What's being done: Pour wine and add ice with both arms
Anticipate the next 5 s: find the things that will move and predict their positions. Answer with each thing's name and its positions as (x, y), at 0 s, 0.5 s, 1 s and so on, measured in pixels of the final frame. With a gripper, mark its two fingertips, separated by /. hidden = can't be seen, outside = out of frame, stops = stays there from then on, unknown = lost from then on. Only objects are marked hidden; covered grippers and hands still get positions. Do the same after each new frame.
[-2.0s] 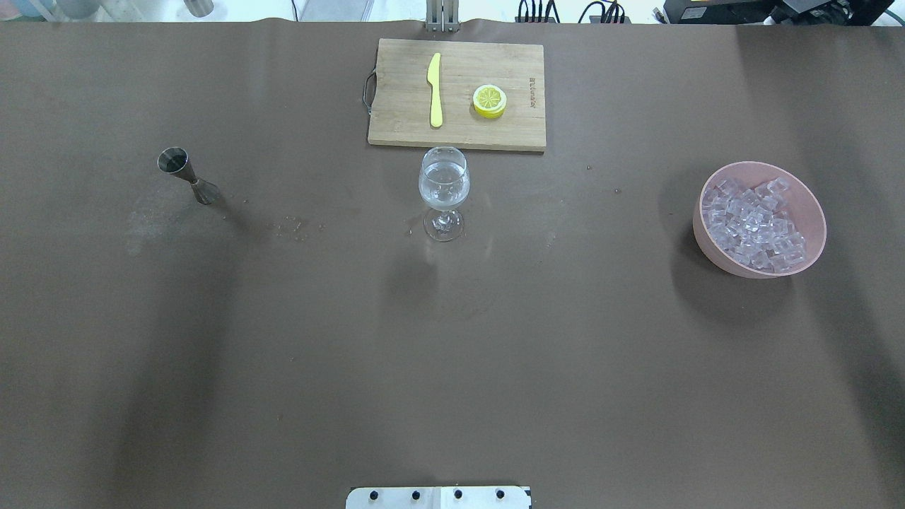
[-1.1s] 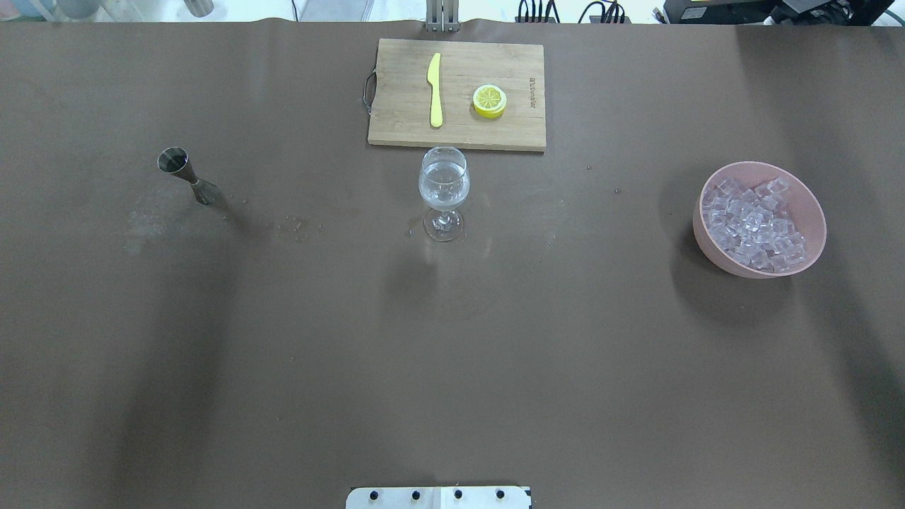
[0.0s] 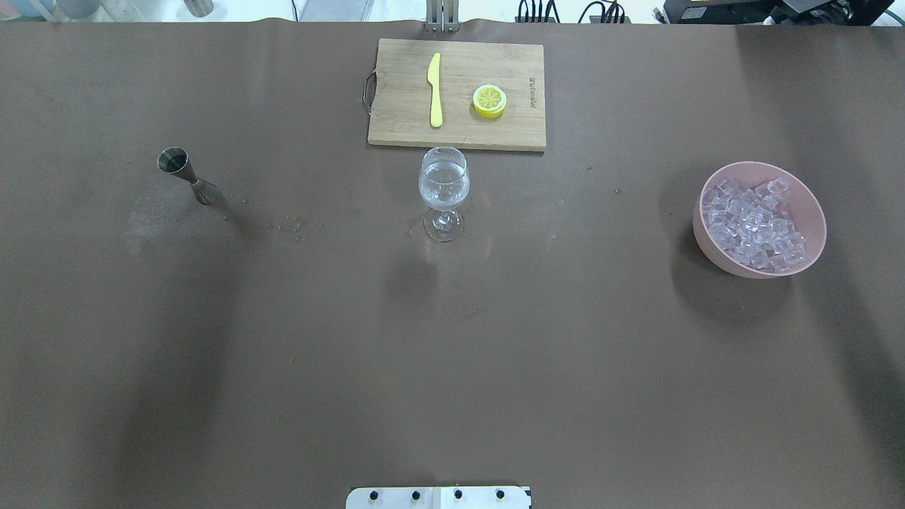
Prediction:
robot's left gripper: outside outside outside outside/(4, 82) (75, 104)/(137, 108) (94, 124)/(158, 120) (91, 131)/(153, 117) (109, 136)/(168, 121) (136, 147)/(193, 134) (140, 153)/(197, 142) (142, 159)/(198, 148)

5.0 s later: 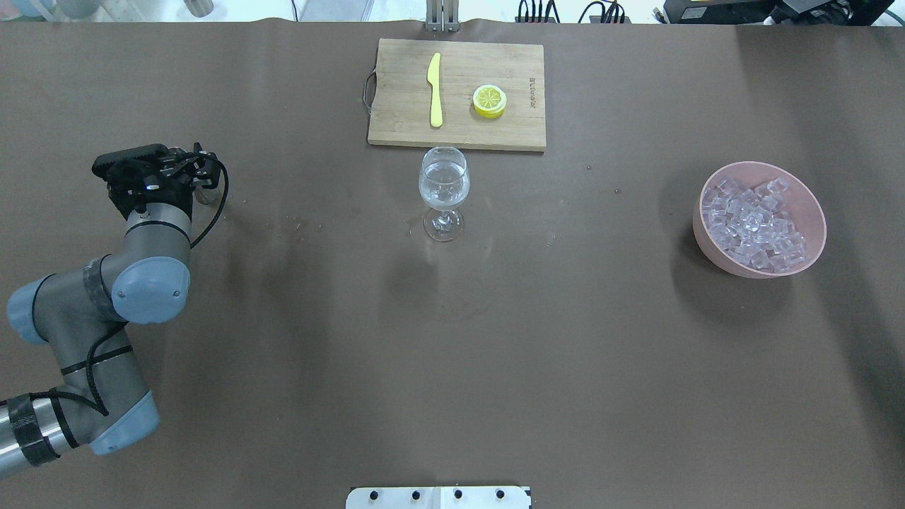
steel jigger: (188, 175) (188, 175) (188, 175) (188, 175) (187, 175) (188, 173) (201, 168) (229, 173) (263, 190) (280, 203) (298, 216)
robot's left gripper: (142, 159)/(198, 148) (146, 166)/(201, 156) (157, 171)/(208, 161) (169, 169)/(204, 162) (179, 173)/(200, 169) (186, 172)/(198, 170) (205, 168)/(217, 167) (232, 171)/(244, 173) (271, 192)/(282, 197) (277, 201)/(287, 207) (304, 220)/(313, 229)

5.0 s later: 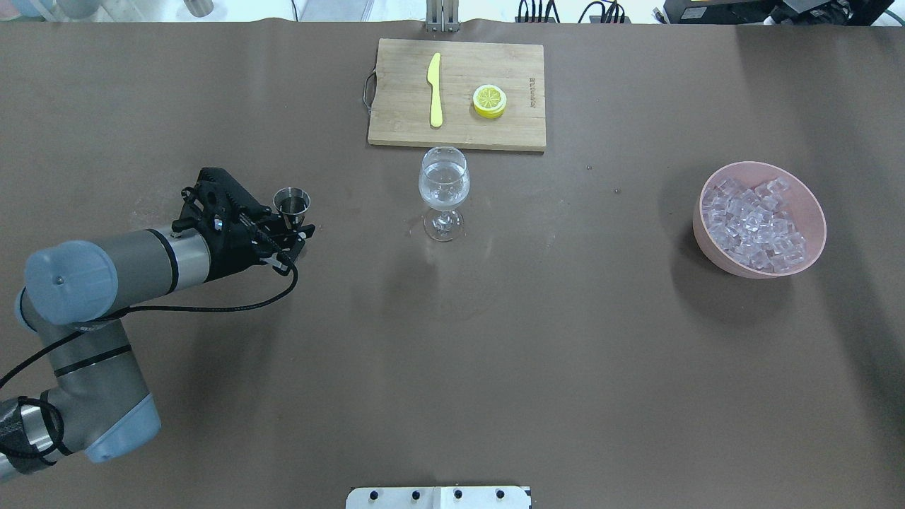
steel jigger: (297, 216) (336, 212) (369, 205) (398, 204) (404, 206) (405, 206) (408, 205) (411, 203) (414, 202) stops
robot's left gripper: (304, 220)/(312, 229) (344, 217)/(352, 226) (384, 205)/(392, 215) (404, 205)/(412, 215) (404, 207)/(412, 217) (403, 207)/(412, 217) (408, 206)/(417, 216) (411, 203)/(419, 214) (412, 201)/(420, 211) stops

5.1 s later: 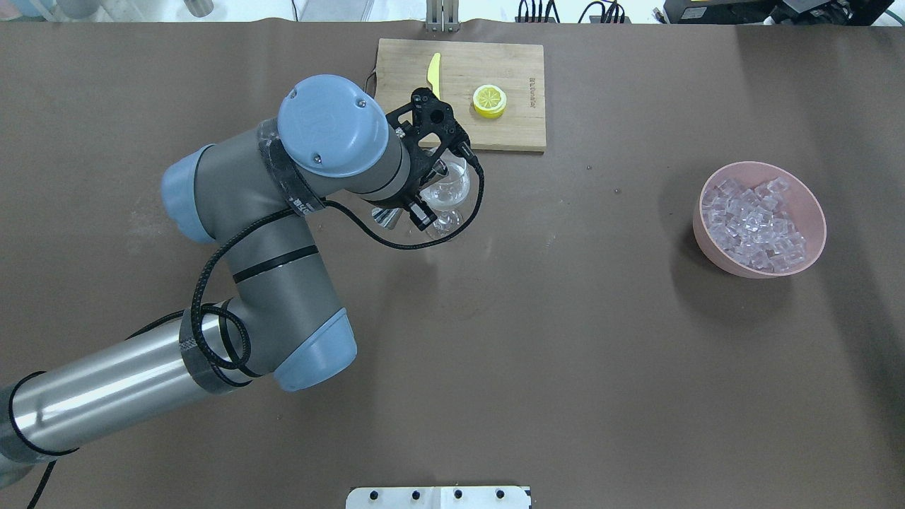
steel jigger: (413, 192) (414, 190) (416, 183) (409, 174) (402, 163) (398, 153) (400, 148) (406, 149) (412, 152) stops
robot's left gripper: (408, 193)/(416, 204) (409, 186)/(417, 197) (406, 182)/(414, 194) (398, 175)/(406, 187) (393, 164)/(400, 177) (384, 152)/(390, 165) (375, 140)/(381, 154) (380, 151)/(386, 165) (386, 153)/(390, 167) (383, 155)/(387, 169) (378, 150)/(382, 165)

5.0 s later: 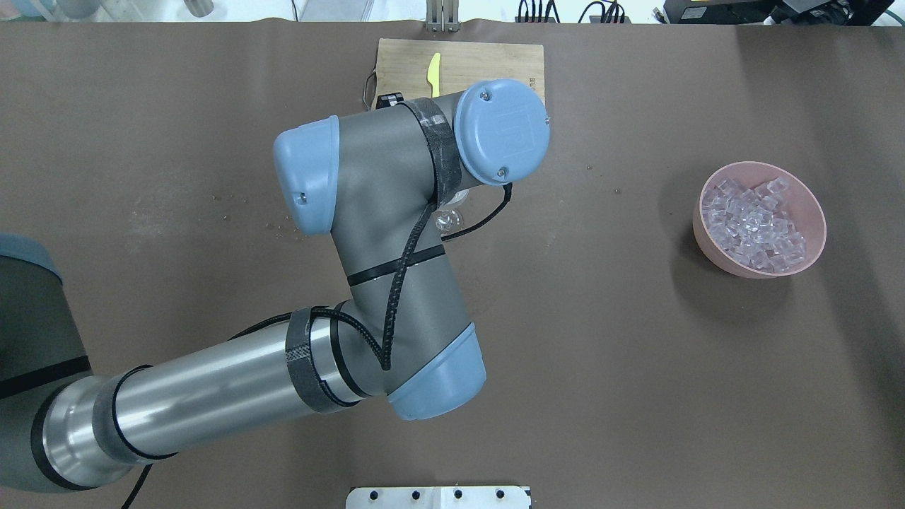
steel jigger: (417, 150) (421, 145) (413, 133) (360, 112) (312, 115) (264, 125) (215, 133) (151, 118) (124, 131) (133, 154) (148, 182)
robot's left gripper: (378, 150)/(381, 165) (387, 144)/(390, 159) (387, 123)/(391, 138) (361, 107)/(366, 120) (302, 116)/(309, 127) (254, 142)/(265, 149) (215, 130)/(227, 131) (161, 120)/(174, 118) (121, 130)/(135, 128) (134, 160)/(147, 157) (151, 188)/(164, 185)

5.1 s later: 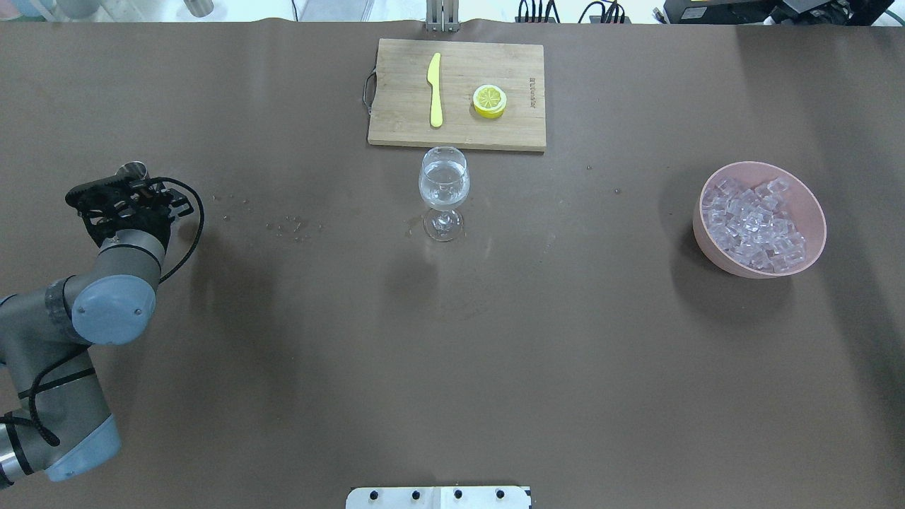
steel jigger: (151, 189) (152, 195) (155, 201) (157, 208) stops
robot's left gripper: (151, 191)/(163, 188) (150, 196)/(162, 193) (150, 197)/(164, 194) (142, 199)/(175, 192) (132, 202)/(187, 192) (122, 203)/(180, 198) (111, 190)/(172, 189) (44, 165)/(110, 177) outside outside outside

